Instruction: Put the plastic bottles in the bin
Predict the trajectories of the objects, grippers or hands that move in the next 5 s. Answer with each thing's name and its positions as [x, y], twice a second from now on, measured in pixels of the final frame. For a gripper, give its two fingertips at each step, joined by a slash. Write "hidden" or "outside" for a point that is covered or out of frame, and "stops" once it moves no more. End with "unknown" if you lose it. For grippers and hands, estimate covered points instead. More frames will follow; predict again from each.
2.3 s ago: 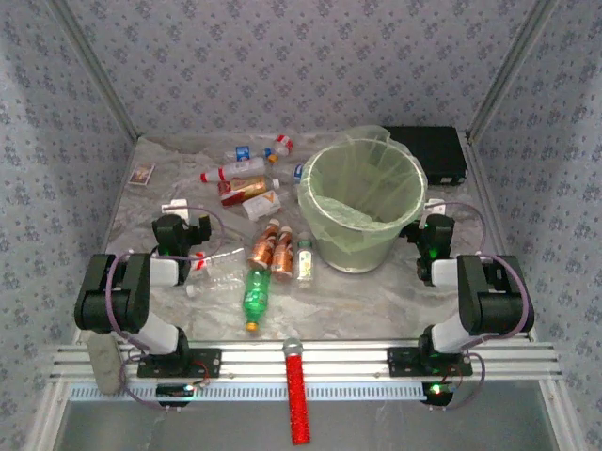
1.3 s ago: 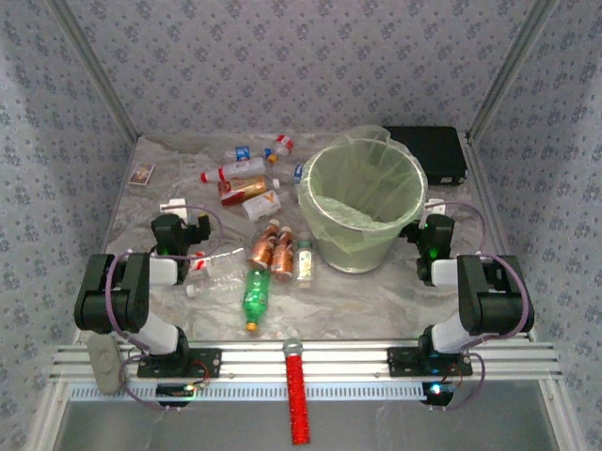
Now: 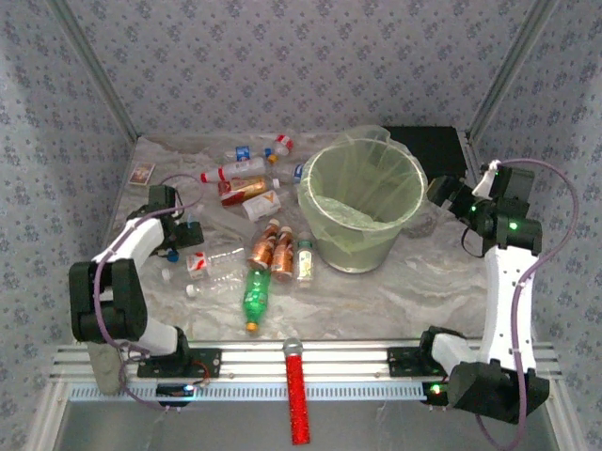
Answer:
clear bottle with blue label: [185, 228] [187, 227] [181, 215] [217, 189] [271, 167] [300, 169] [331, 176] [361, 184] [382, 202] [381, 202] hidden
robot's left gripper: [163, 247]/[194, 239] [173, 244]/[189, 240] [166, 232]/[182, 228] [198, 199]/[213, 197] [272, 182]/[285, 185] [276, 178]/[297, 185] [242, 174]/[271, 180] [208, 198]/[238, 194] [199, 204]/[229, 197] [197, 209]/[226, 201] [195, 216]/[224, 206]
robot's right gripper: [436, 189]/[466, 208] [427, 177]/[455, 192] [414, 175]/[440, 185] [371, 161]/[397, 162] [288, 153]/[312, 150] [290, 148]/[303, 147] [362, 122]/[377, 122] [351, 178]/[367, 176] [375, 201]/[392, 199] [383, 201]/[400, 198] [359, 199]/[377, 197]

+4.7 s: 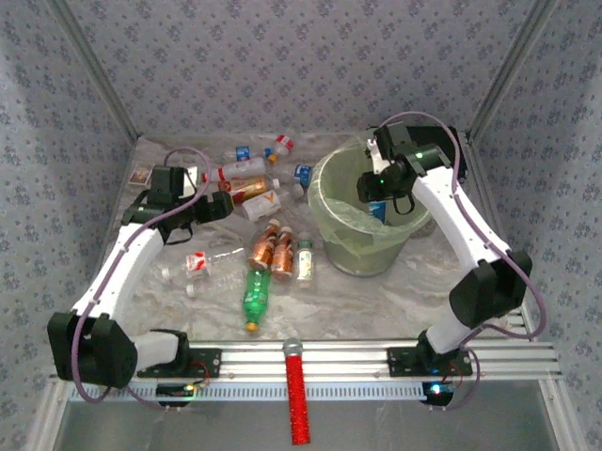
tall clear bottle with cream label: [229, 222] [229, 222] [227, 223] [233, 213] [243, 194] [253, 176] [259, 166] [276, 149] [343, 141] [376, 171] [379, 197]
robot's left gripper: [198, 212]/[227, 204] [198, 223]/[225, 209] [209, 233]/[231, 212] [215, 229]/[228, 214] [205, 207]/[217, 195] [243, 173]/[253, 166] [254, 163]/[262, 155] [244, 162]/[264, 148] [203, 188]/[230, 172] [198, 250]/[223, 231] [199, 272]/[222, 251]
robot's right gripper: [365, 194]/[382, 191] [357, 198]/[380, 196] [361, 190]/[388, 188] [363, 190]/[390, 188] [354, 174]/[380, 169] [273, 189]/[297, 173] [266, 187]/[283, 178] [277, 176]/[290, 170] [352, 148]/[368, 144] [378, 198]/[394, 192] [373, 220]/[387, 214]

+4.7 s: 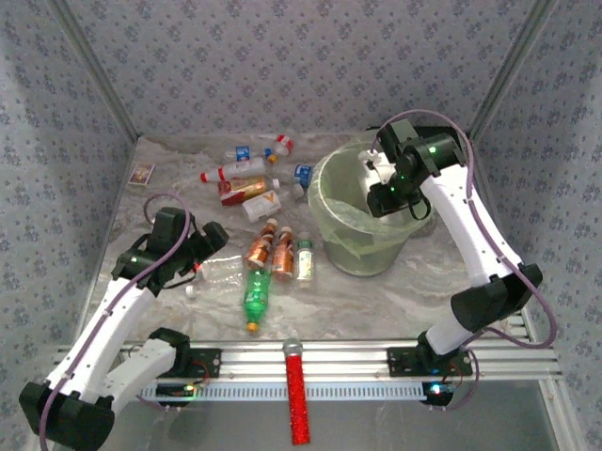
tall clear bottle with cream label: [379, 190] [378, 202] hidden hidden hidden hidden hidden hidden hidden hidden [368, 225]
large clear bottle with red and white label: [204, 267] [204, 267] [204, 267] [204, 267] [205, 262] [205, 251] [205, 247] [205, 250] [225, 217] [246, 183] [257, 160]
robot's left gripper: [196, 256]/[221, 236] [200, 282]/[222, 260] [201, 288]/[221, 264] [184, 274]/[201, 247] [197, 266]/[210, 244] [198, 239]/[208, 225] [194, 258]/[215, 232] [202, 251]/[211, 237] [203, 196]/[212, 183] [244, 169]/[251, 161] [250, 158]/[258, 149]
robot's right gripper: [378, 210]/[393, 204] [367, 223]/[387, 216] [366, 213]/[395, 202] [360, 206]/[389, 194] [362, 198]/[391, 187] [354, 195]/[381, 181] [343, 195]/[370, 178] [339, 200]/[365, 182] [280, 199]/[300, 178] [256, 191]/[275, 181] [258, 182]/[277, 175]

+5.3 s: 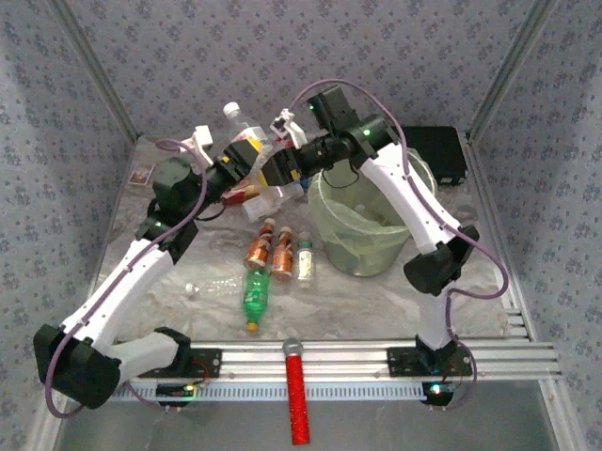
large clear bottle with red and white label: [257, 155] [294, 148] [367, 156] [374, 194] [369, 219] [368, 226] stops
unlabelled clear bottle with white cap: [216, 287] [216, 287] [216, 287] [216, 287] [216, 287] [216, 287] [216, 287] [216, 287] [214, 279] [232, 215] [270, 181]
robot's left gripper: [250, 153]/[258, 143] [217, 175]/[234, 157] [202, 244]/[225, 222] [195, 267]/[219, 243] [197, 276]/[221, 252] [213, 296]/[238, 273] [217, 293]/[236, 265] [217, 289]/[230, 263] [217, 278]/[227, 262] [231, 225]/[243, 215] [277, 180]/[287, 181]
robot's right gripper: [261, 180]/[274, 176] [292, 165]/[305, 162] [367, 185]/[385, 181] [375, 224]/[394, 218] [363, 222]/[395, 213] [365, 188]/[398, 179] [365, 186]/[398, 177] [366, 191]/[398, 180] [367, 192]/[400, 181] [332, 172]/[360, 163] [278, 166]/[304, 160]

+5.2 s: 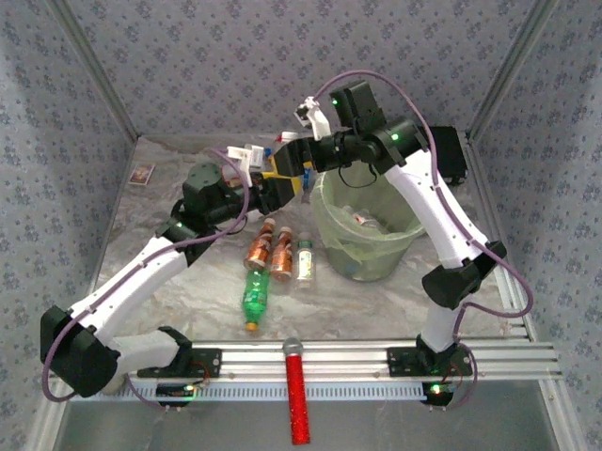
unlabelled clear bottle with white cap: [291, 169] [297, 161] [328, 157] [382, 161] [374, 201] [365, 213] [362, 223] [362, 228] stops
green bottle with yellow cap: [255, 297] [255, 297] [255, 297] [255, 297] [255, 297] [255, 297] [255, 297] [255, 297] [255, 297] [250, 277] [257, 231]
robot's left gripper: [289, 178]/[299, 181] [294, 174]/[306, 179] [266, 184]/[291, 191] [240, 241]/[270, 239] [243, 266]/[272, 265] [241, 280]/[271, 280] [240, 288]/[272, 289] [239, 303]/[271, 304] [243, 310]/[267, 312] [239, 299]/[258, 300] [247, 246]/[265, 249]
robot's right gripper: [274, 166]/[296, 162] [283, 161]/[294, 160] [315, 135]/[326, 135] [374, 153]/[387, 152] [362, 197]/[374, 196] [348, 214]/[361, 214] [345, 210]/[367, 210] [360, 186]/[387, 185] [360, 175]/[388, 174] [362, 170]/[389, 170] [317, 168]/[341, 162]

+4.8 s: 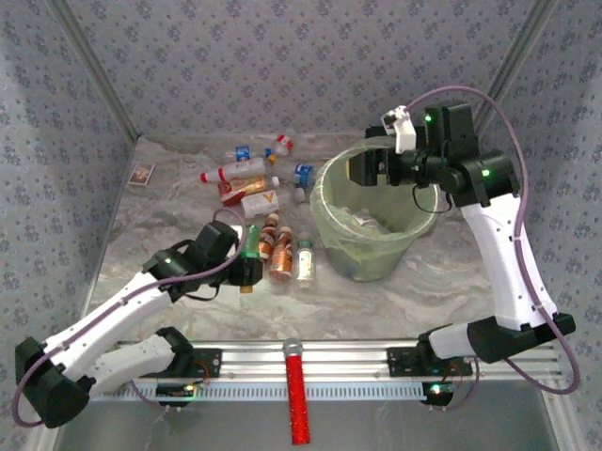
green bottle with yellow cap: [247, 256] [267, 202] [274, 181] [282, 162] [295, 158] [353, 161] [387, 191] [390, 210] [388, 217] stops
robot's left gripper: [240, 269]/[259, 270] [264, 215]/[281, 218] [276, 196]/[292, 199] [285, 181]/[297, 185] [287, 182]/[303, 186] [260, 202]/[284, 203] [249, 227]/[277, 226] [247, 232]/[277, 233] [247, 238]/[277, 238] [245, 239]/[276, 240] [246, 244]/[274, 245]
robot's right gripper: [348, 168]/[373, 166] [282, 174]/[307, 167] [269, 172]/[291, 167] [273, 168]/[287, 165] [285, 160]/[296, 159] [353, 145]/[368, 144] [380, 192]/[397, 187] [380, 212]/[397, 205] [371, 215]/[399, 206] [369, 187]/[402, 178] [366, 181]/[399, 175]

